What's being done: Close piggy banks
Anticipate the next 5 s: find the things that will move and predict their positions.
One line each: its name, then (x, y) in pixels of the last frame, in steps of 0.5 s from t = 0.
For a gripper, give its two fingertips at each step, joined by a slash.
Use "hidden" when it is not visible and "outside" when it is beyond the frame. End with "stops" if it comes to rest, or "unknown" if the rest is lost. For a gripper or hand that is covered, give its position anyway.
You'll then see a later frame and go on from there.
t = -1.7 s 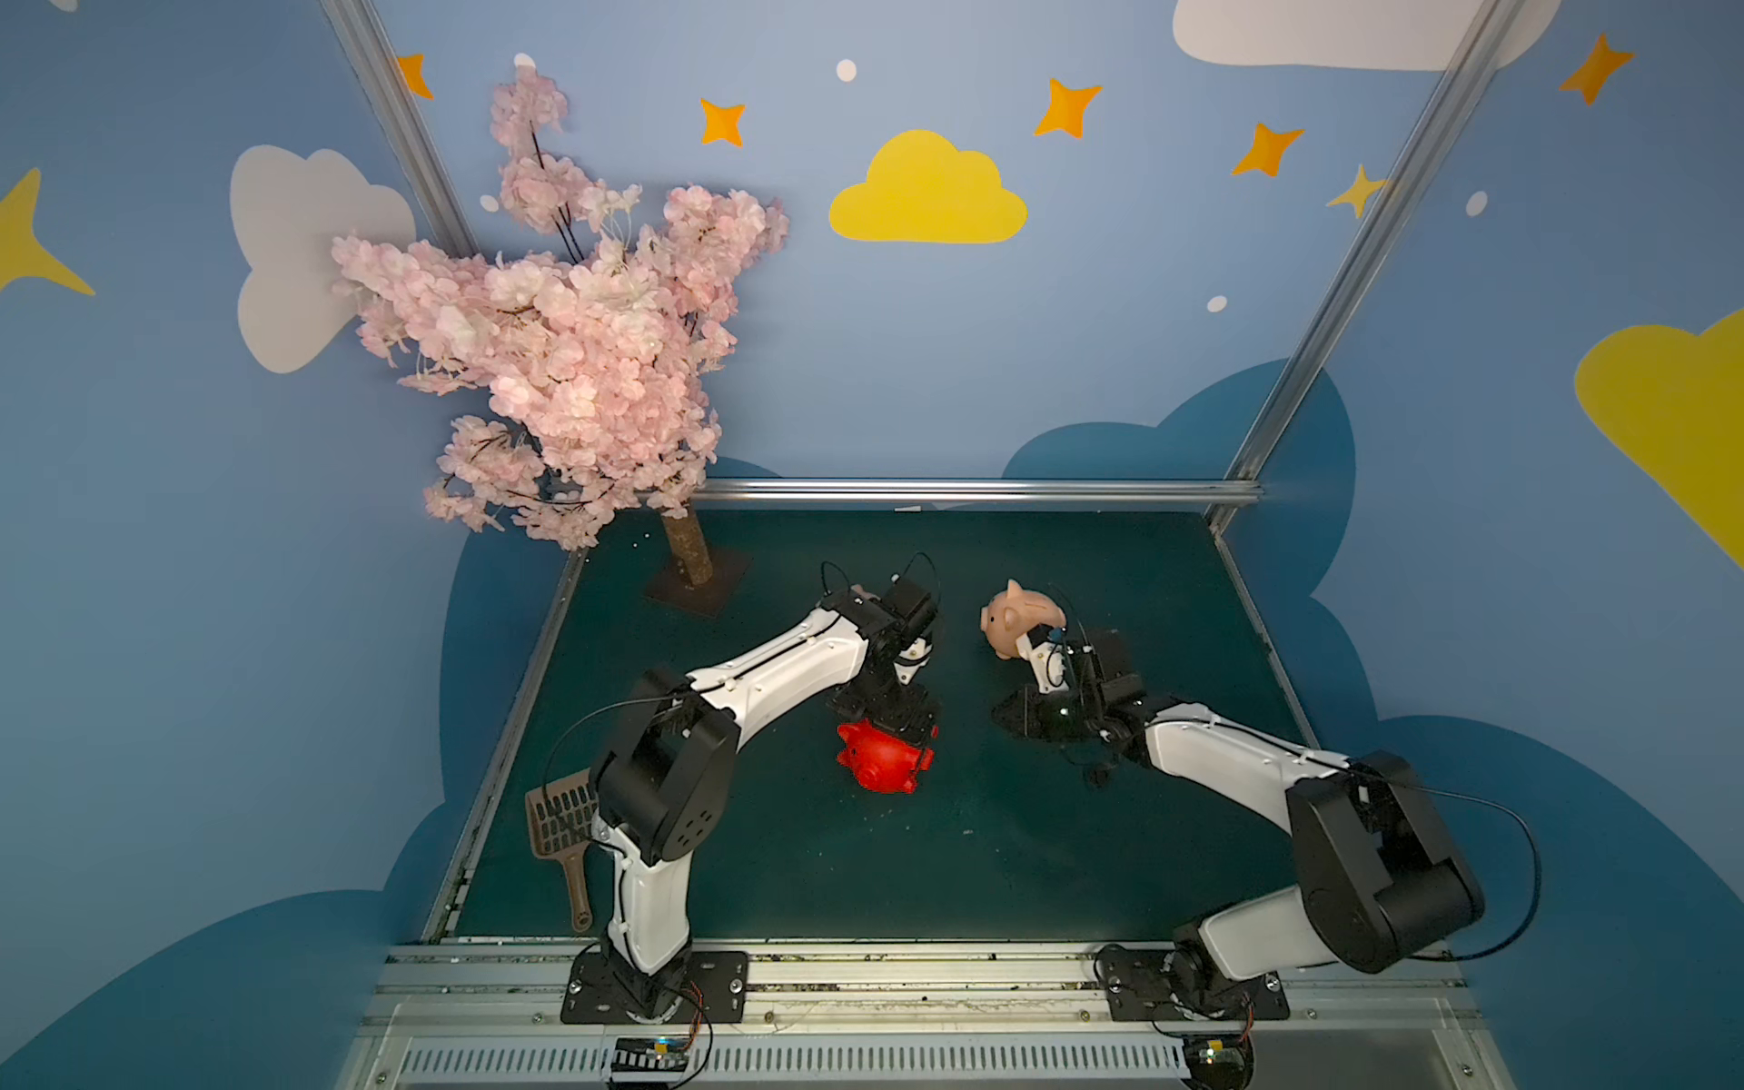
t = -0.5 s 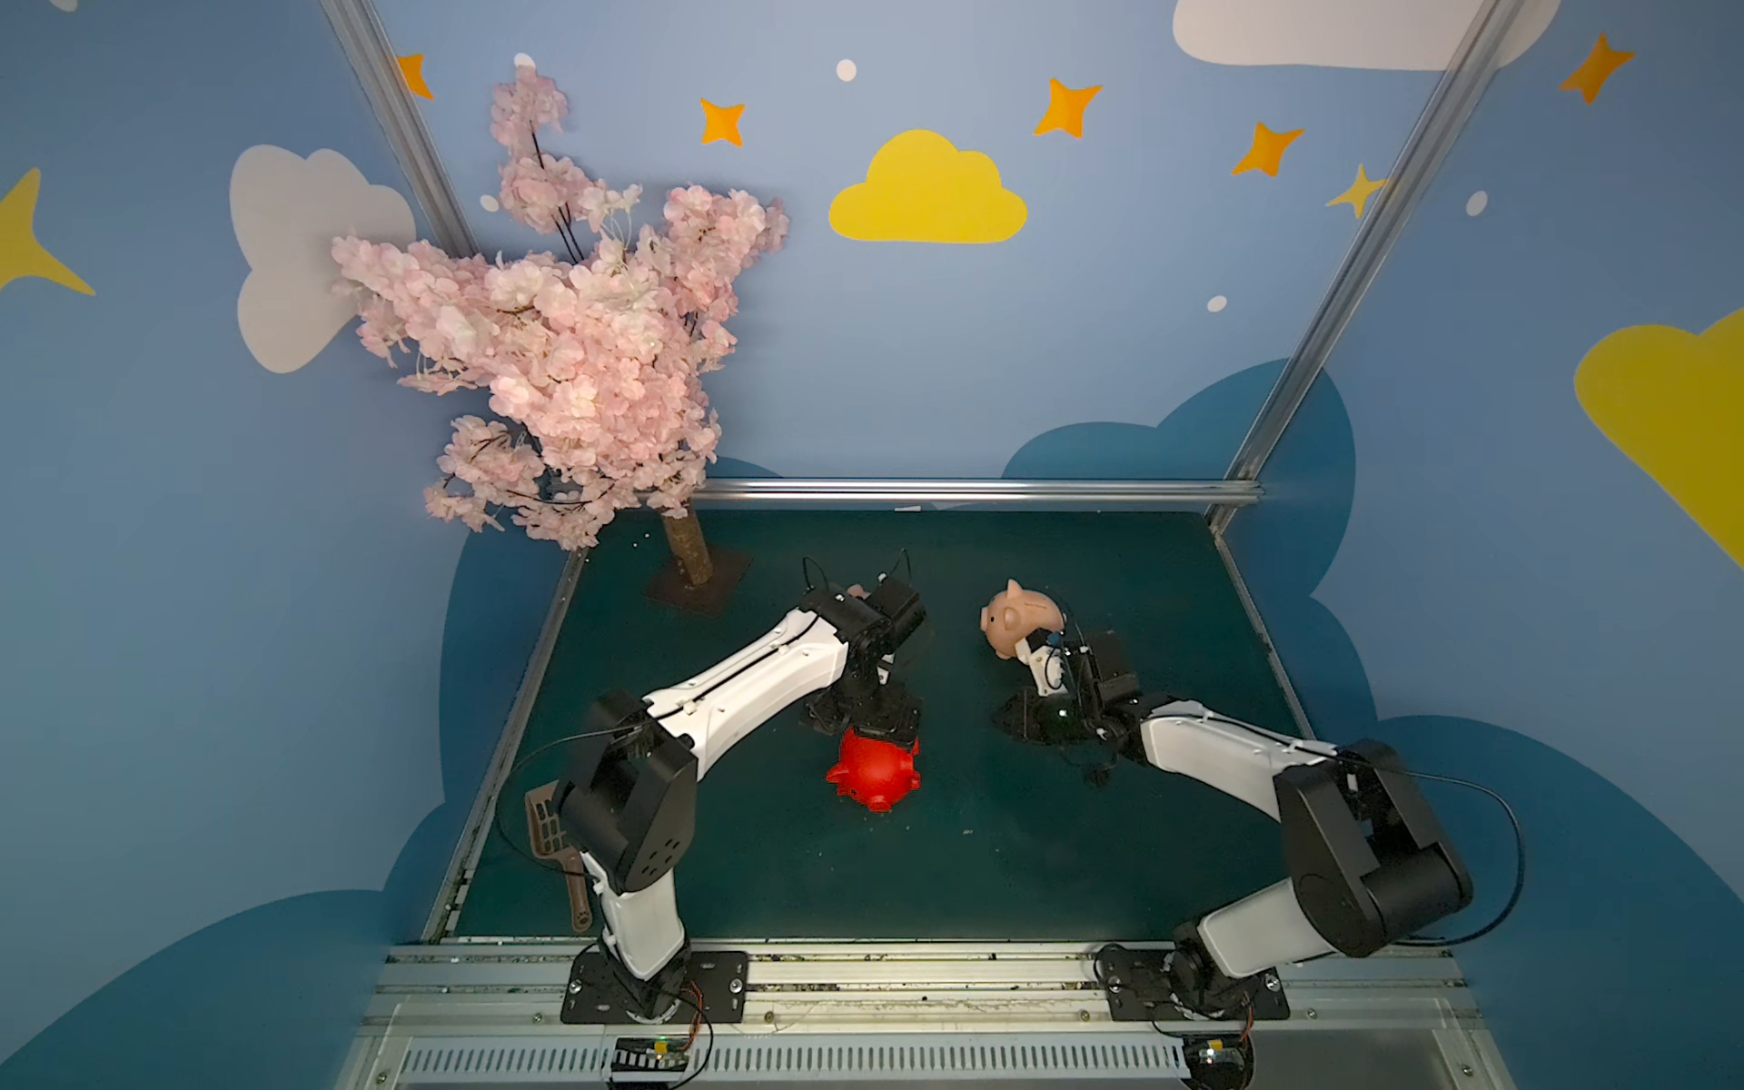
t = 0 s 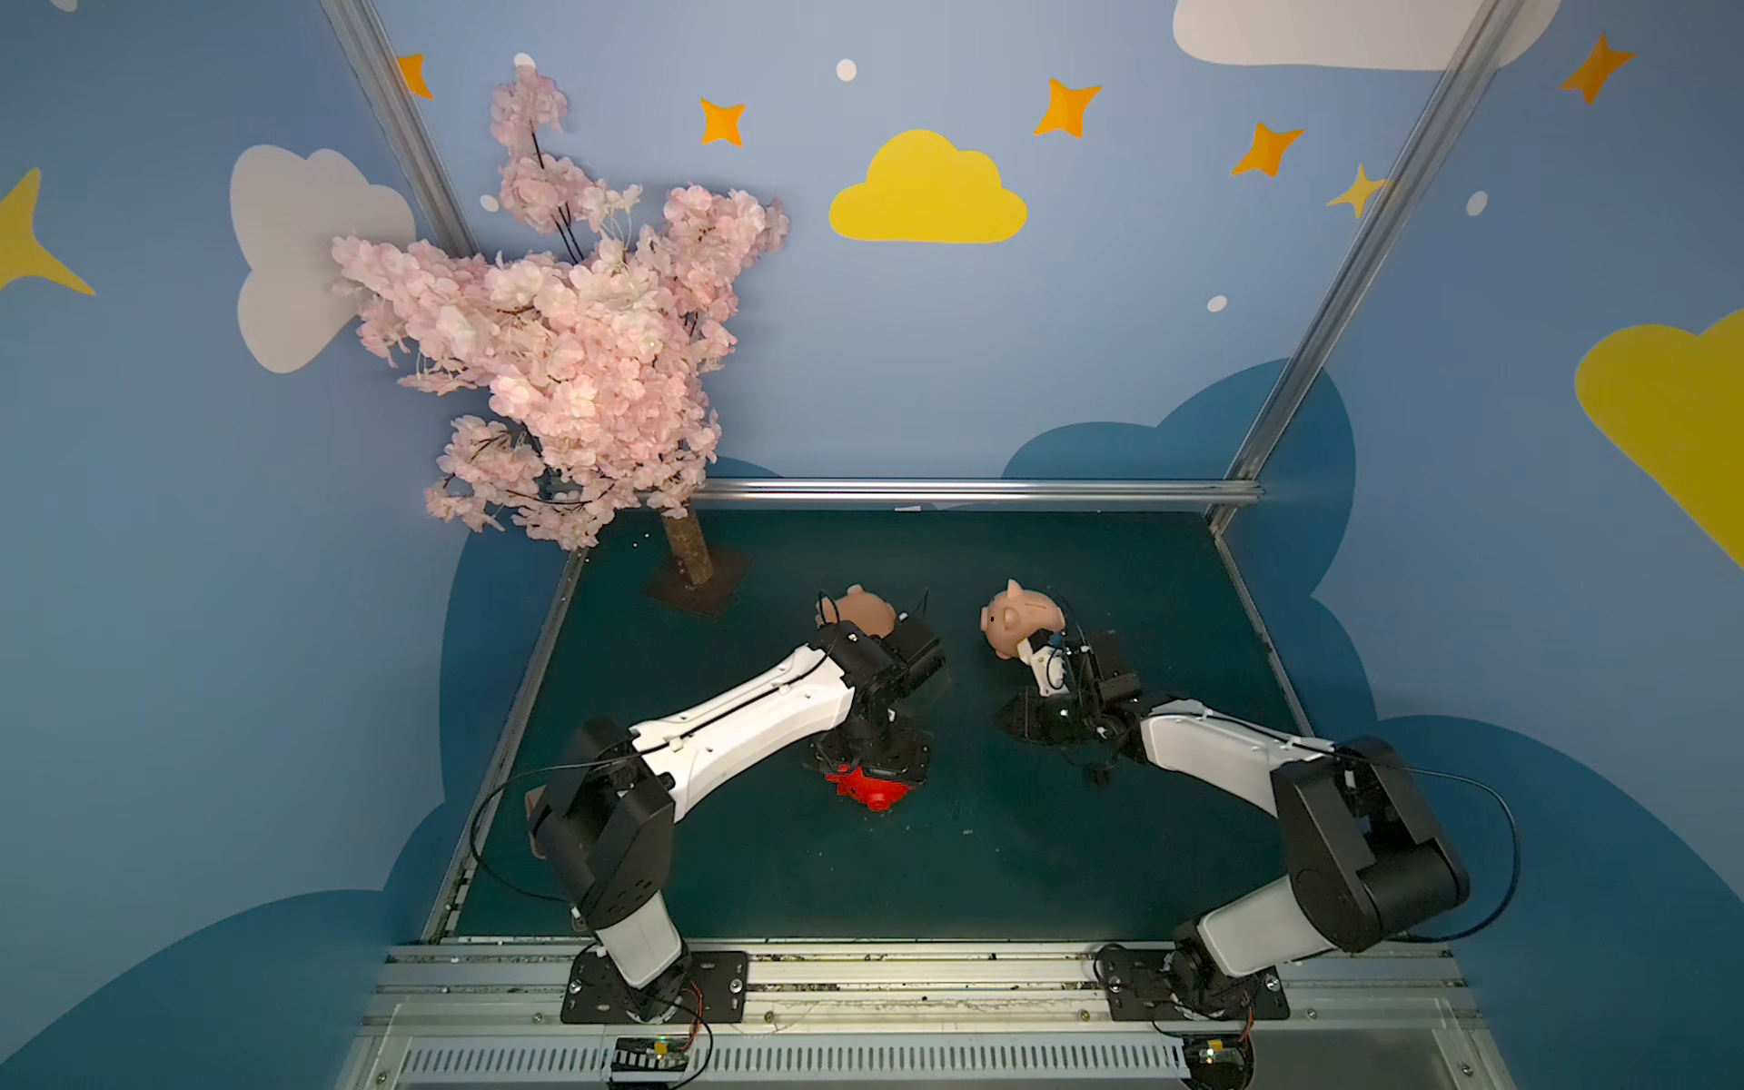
red piggy bank: (872, 768) (886, 760) (899, 752) (929, 701) (941, 653) (940, 620) stops
left gripper: (910, 785)/(831, 771) (918, 779)/(846, 763) (926, 774)/(861, 755) (951, 726)/(890, 706) (964, 675)/(907, 656) (968, 637)/(908, 621) (978, 620)/(917, 601) (1008, 613)/(954, 594) (1026, 619)/(990, 598) (1028, 633)/(1004, 600) (1038, 646)/(1025, 605)
right gripper: (1003, 722)/(1003, 708) (1003, 721)/(1003, 707) (1003, 719)/(1003, 706) (1048, 703)/(1049, 689) (1074, 696)/(1077, 682) (1082, 699)/(1085, 685) (1090, 700)/(1093, 687) (1100, 698)/(1103, 685) stops

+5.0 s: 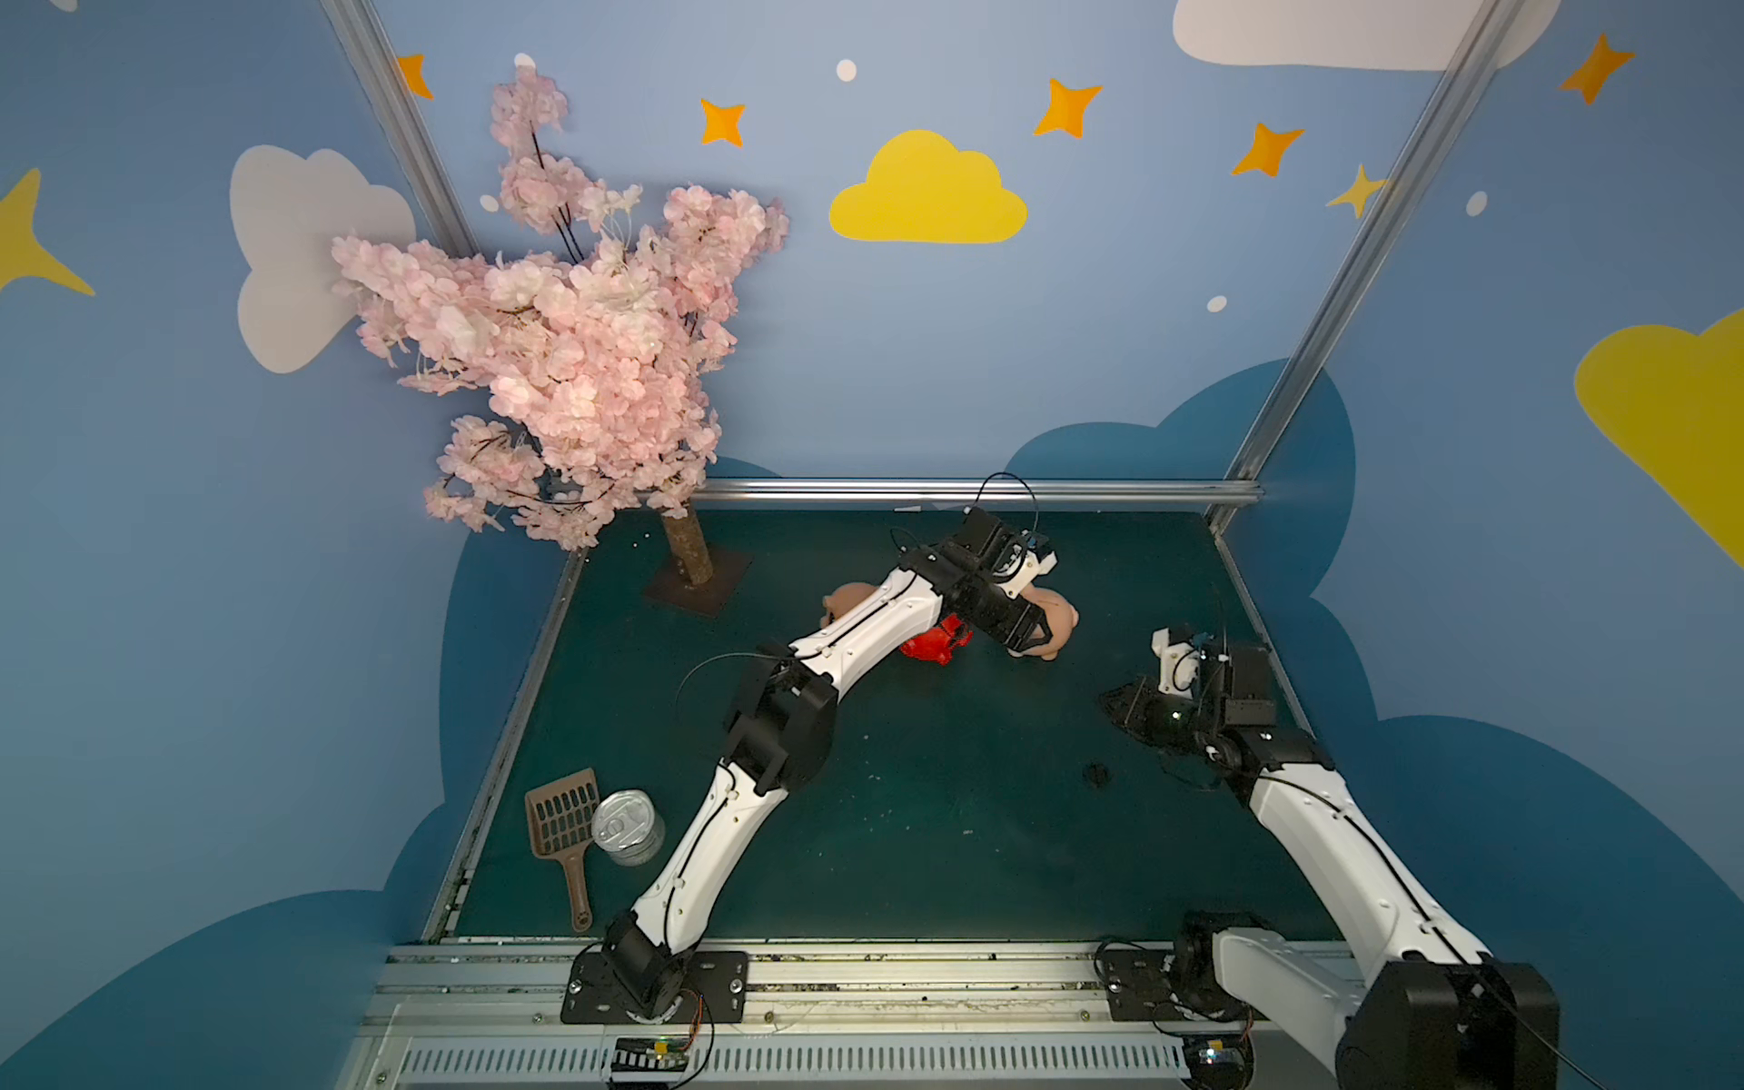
pink piggy bank: (1036, 621) (1038, 625) (1041, 629) (1042, 629) (1044, 629) (1044, 629) (1044, 629) (1040, 638) (1030, 664) (996, 698) (950, 719)
left gripper: (1038, 646)/(1025, 605) (1041, 646)/(1042, 612) (1044, 646)/(1060, 619) (1025, 634)/(1047, 614) (1036, 651)/(1052, 629) (1036, 651)/(1052, 629) (1036, 647)/(1052, 629) (1032, 654)/(1049, 636) (1022, 678)/(1043, 659) (988, 707)/(1008, 687) (941, 724)/(957, 702)
right gripper: (1104, 708)/(1106, 692) (1115, 714)/(1117, 698) (1125, 719)/(1128, 703) (1122, 722)/(1124, 706) (1117, 722)/(1119, 706) (1114, 722)/(1116, 708) (1111, 723)/(1113, 710) (1108, 725)/(1111, 711) (1106, 725)/(1109, 711) (1099, 737)/(1100, 722) (1092, 759)/(1092, 741)

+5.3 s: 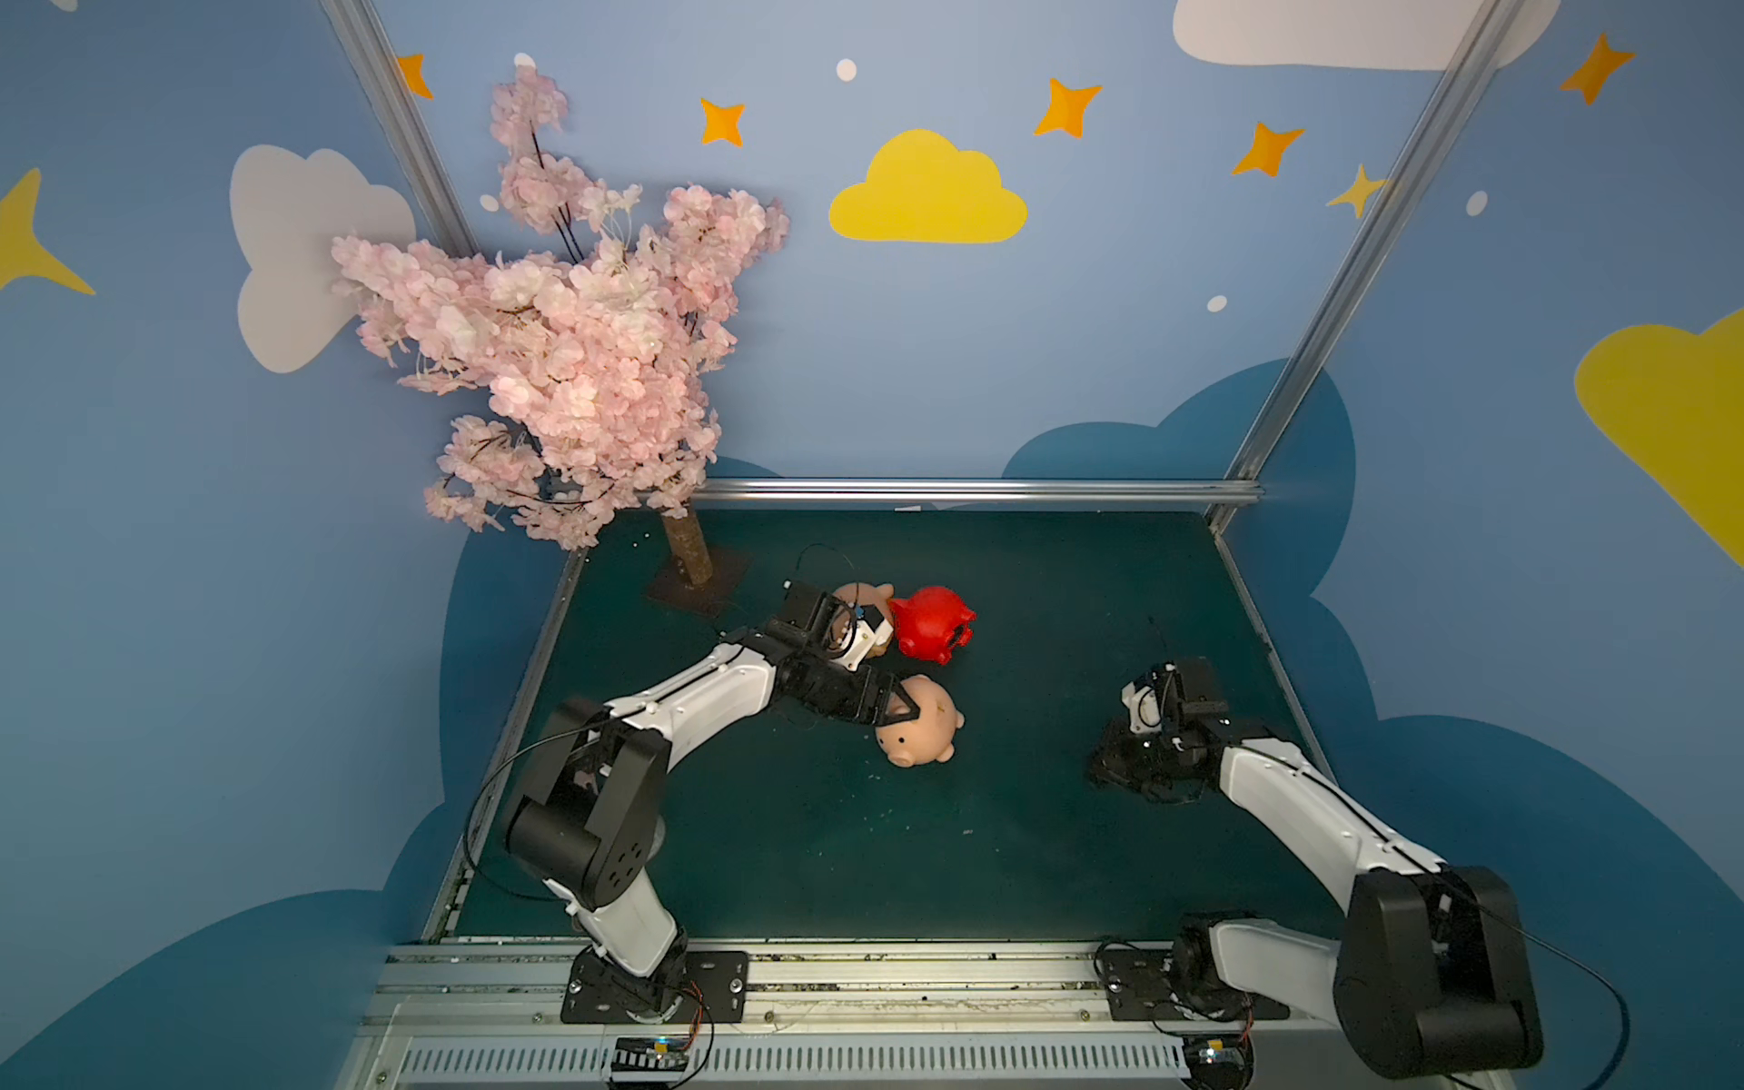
pink piggy bank: (916, 719) (905, 719) (883, 722) stops
small black plug: (1095, 774) (1095, 774) (1095, 774) (1095, 774) (1095, 774) (1095, 774) (1095, 774) (1091, 774) (1079, 774) (1054, 718) (1024, 700)
left gripper: (905, 722)/(916, 700) (897, 722)/(899, 698) (885, 722)/(891, 697) (881, 719)/(892, 695) (883, 719)/(894, 695) (884, 719)/(895, 695) (885, 719)/(896, 695) (885, 719)/(896, 695) (883, 717)/(894, 695) (889, 705)/(895, 677) (908, 715)/(860, 695)
right gripper: (1090, 777)/(1090, 758) (1093, 782)/(1090, 763) (1093, 782)/(1090, 764) (1095, 782)/(1090, 766) (1096, 782)/(1090, 766) (1097, 781)/(1089, 767) (1098, 780)/(1088, 768) (1094, 779)/(1083, 768) (1082, 779)/(1074, 768) (1054, 724)/(1054, 711) (1024, 708)/(1024, 695)

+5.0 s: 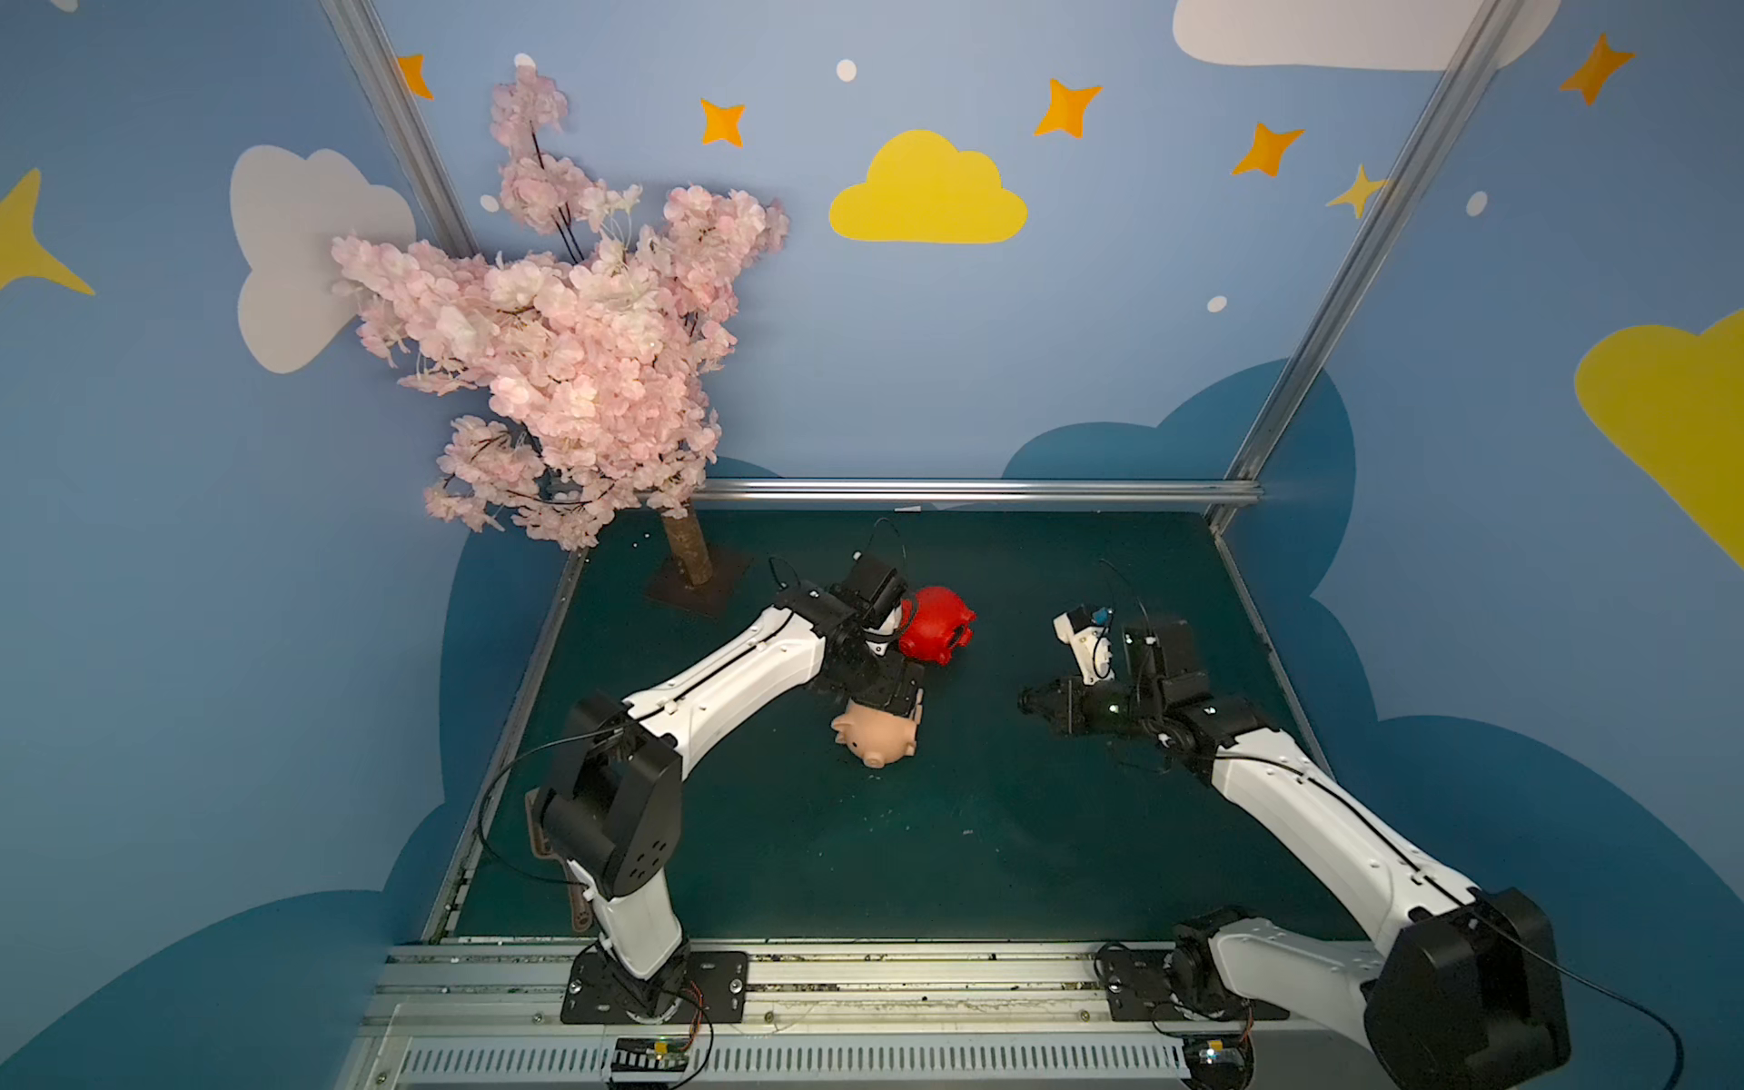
small black plug: (1025, 700) (1014, 695) (1001, 703) (983, 731) (976, 733) (974, 735) (963, 744) (948, 755) (945, 755) stops
left gripper: (907, 714)/(861, 695) (913, 725)/(842, 700) (906, 731)/(833, 702) (913, 735)/(840, 711) (913, 733)/(842, 708) (915, 739)/(842, 710) (918, 747)/(844, 716) stops
right gripper: (1025, 708)/(1025, 695) (1014, 703)/(1014, 689) (1001, 712)/(1001, 698) (983, 736)/(985, 723) (976, 741)/(978, 728) (974, 741)/(976, 728) (963, 750)/(966, 737) (948, 763)/(951, 749) (945, 763)/(948, 749) stops

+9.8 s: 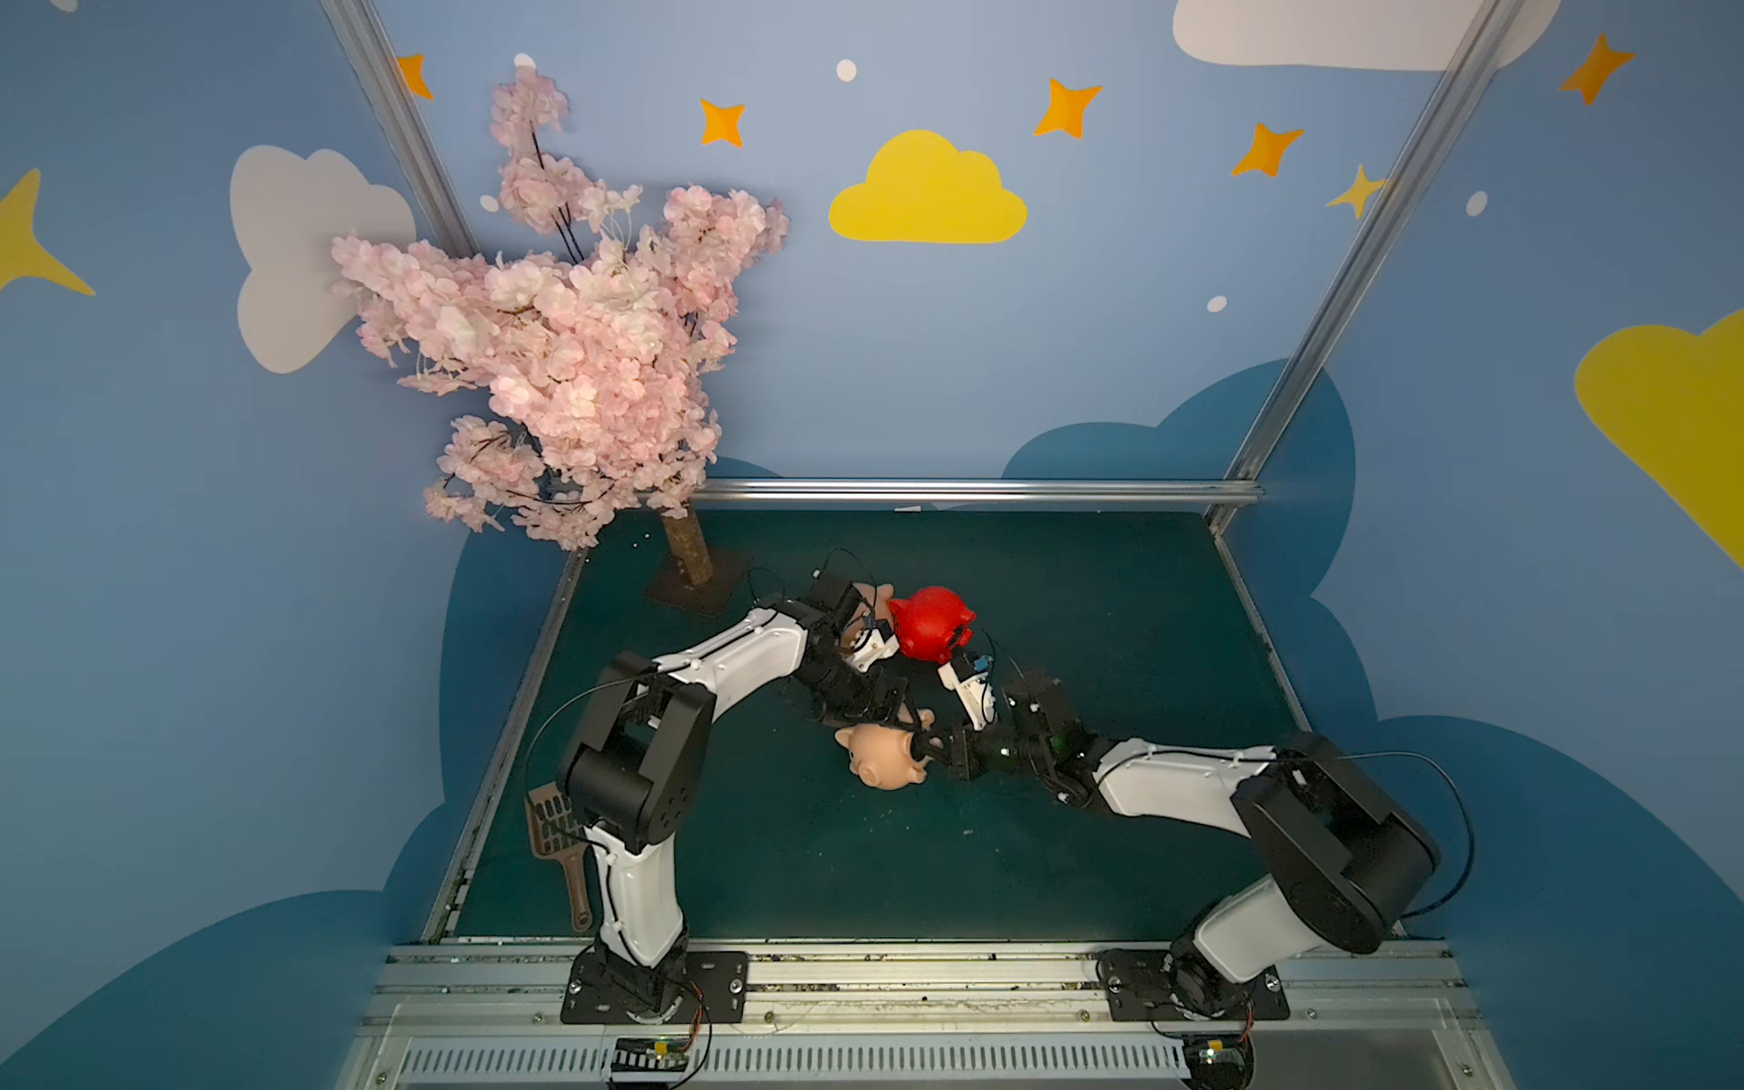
left gripper: (916, 758)/(845, 722) (916, 758)/(845, 722) (916, 758)/(845, 722) (918, 758)/(845, 722) (920, 758)/(846, 722) (921, 724)/(852, 704) (897, 691)/(869, 665) (840, 670)/(814, 642) (755, 677)/(659, 674) (725, 699)/(628, 704) (735, 694)/(639, 694)
right gripper: (918, 752)/(921, 738) (918, 750)/(921, 738) (919, 749)/(921, 738) (922, 749)/(922, 738) (926, 749)/(926, 738) (939, 751)/(937, 738) (968, 726)/(967, 713) (1018, 689)/(1019, 671) (1091, 667)/(1096, 641) (1126, 688)/(1136, 660) (1113, 700)/(1120, 674)

